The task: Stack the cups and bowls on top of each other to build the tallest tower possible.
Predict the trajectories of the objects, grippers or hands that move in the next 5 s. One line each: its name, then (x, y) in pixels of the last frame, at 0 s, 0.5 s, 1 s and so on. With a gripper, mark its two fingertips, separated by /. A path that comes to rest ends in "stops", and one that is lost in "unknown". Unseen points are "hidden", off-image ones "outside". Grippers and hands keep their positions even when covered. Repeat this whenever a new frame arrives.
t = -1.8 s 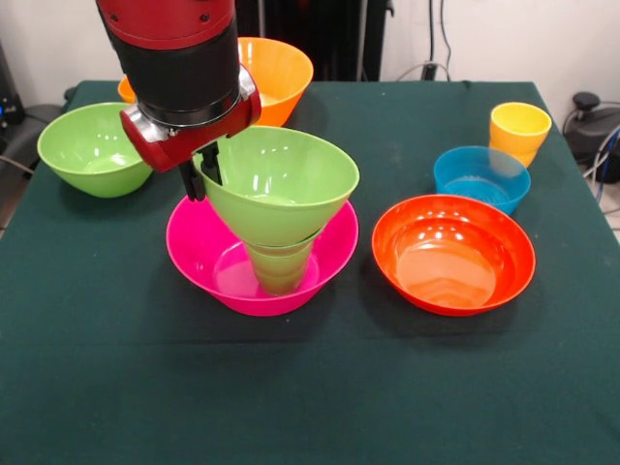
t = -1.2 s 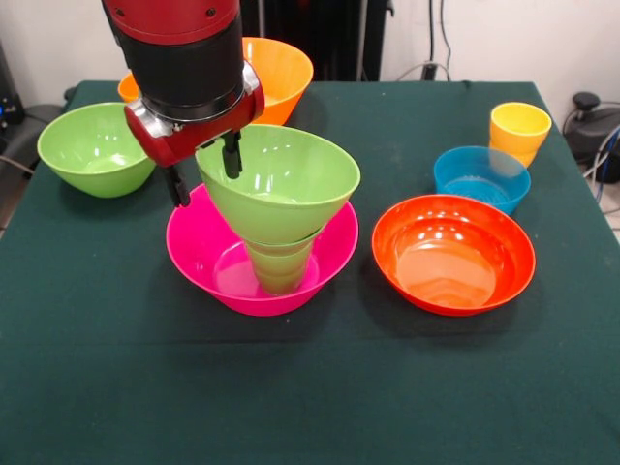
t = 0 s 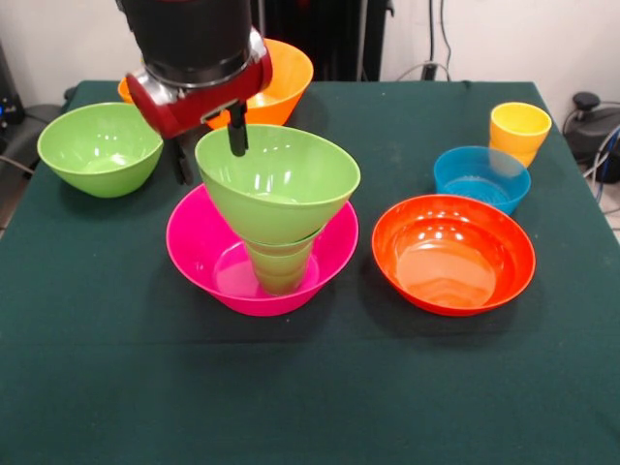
gripper: (238, 156)/(200, 177) (224, 134)/(181, 154) (225, 110)/(181, 129) (273, 26)/(231, 45) outside outside outside outside (409, 1)/(379, 11) (405, 28)/(376, 40) (403, 49)/(376, 60)

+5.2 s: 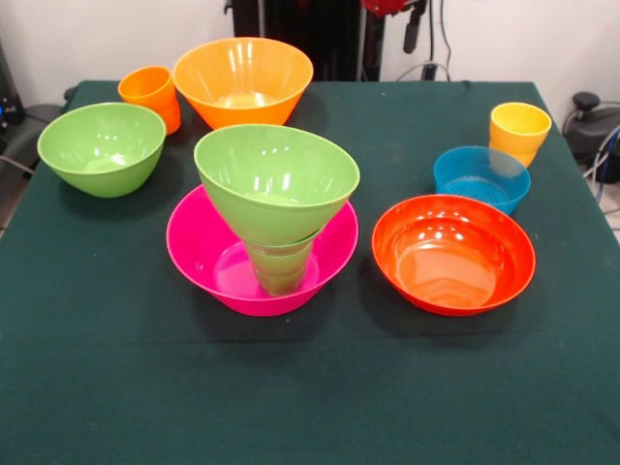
gripper: (409, 52)/(384, 62) (423, 36)/(398, 44) (466, 8)/(442, 14) (519, 4)/(494, 7) (537, 14)/(510, 17) (548, 39)/(519, 41) (528, 68)/(498, 69) (520, 78)/(491, 79) (517, 82)/(489, 84) (492, 97)/(466, 99) (488, 98)/(462, 100)

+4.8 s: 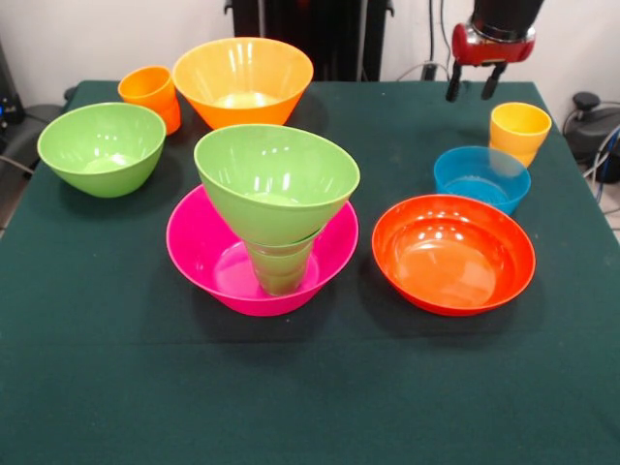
gripper: (484, 99)/(459, 100) (500, 94)/(473, 96) (515, 86)/(487, 87) (527, 97)/(498, 99) (535, 109)/(504, 111) (537, 110)/(506, 112) (528, 111)/(497, 113) (515, 114)/(484, 116) (507, 118)/(477, 120) (501, 121)/(472, 123) (498, 122)/(470, 124)

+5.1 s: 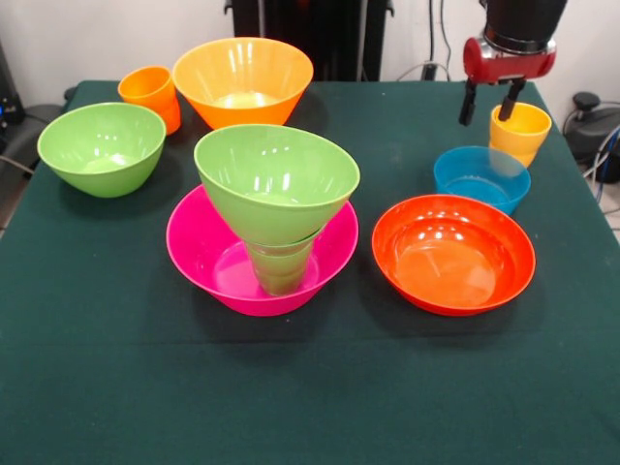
yellow cup: (517, 137) (517, 137) (517, 137) (514, 131) (505, 121) (506, 121) (509, 125) (512, 129) (514, 135) (515, 138) (518, 140)
gripper: (502, 120)/(474, 123) (514, 117)/(486, 120) (516, 116)/(489, 119) (507, 123)/(481, 127) (495, 127)/(470, 131) (502, 125)/(477, 129) (510, 122)/(483, 126) (509, 125)/(483, 128) (508, 134)/(481, 137) (510, 140)/(483, 143) (506, 142)/(492, 143)

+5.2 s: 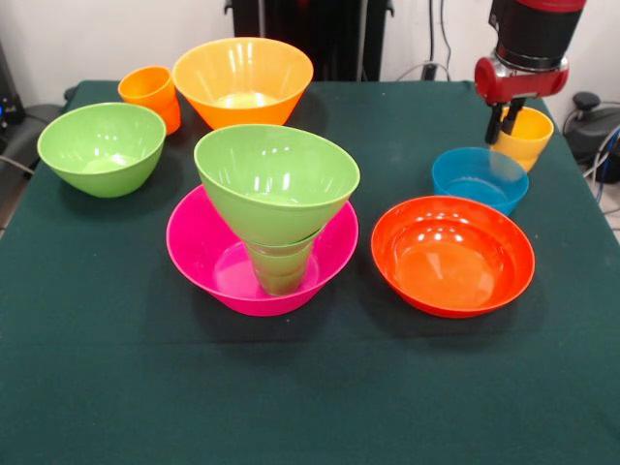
yellow cup: (519, 141) (520, 141) (529, 139) (540, 124) (545, 87) (551, 44) (564, 12) (586, 6) (585, 24) (548, 41) (514, 67)
gripper: (500, 142)/(500, 142) (502, 142)/(502, 142) (510, 138)/(510, 138) (524, 117)/(524, 117) (523, 85)/(523, 85) (528, 31)/(528, 31) outside outside outside (520, 22)/(520, 22) (486, 64)/(486, 64)

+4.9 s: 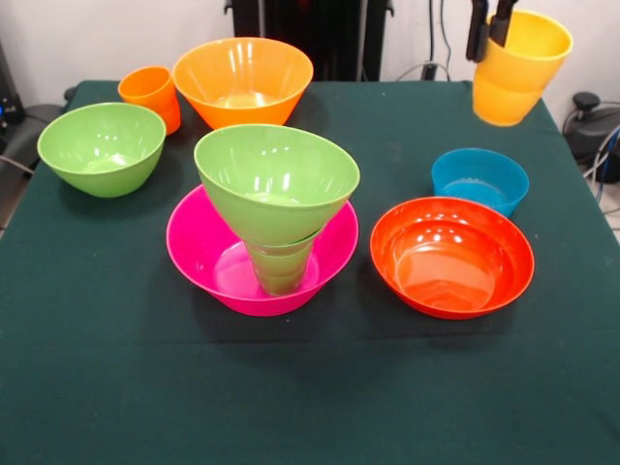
yellow cup: (518, 65) (495, 78) (492, 62) (491, 60) (462, 79) (437, 88) (415, 70) (393, 68) (366, 95) (357, 127) (353, 138)
gripper: (489, 59)/(489, 59) (465, 72)/(465, 72) (462, 59)/(462, 59) (459, 56)/(459, 56) (430, 75)/(430, 75) (402, 87)/(402, 87) (378, 69)/(378, 69) (355, 62)/(355, 62) (324, 93)/(324, 93) (315, 132)/(315, 132) (312, 142)/(312, 142)

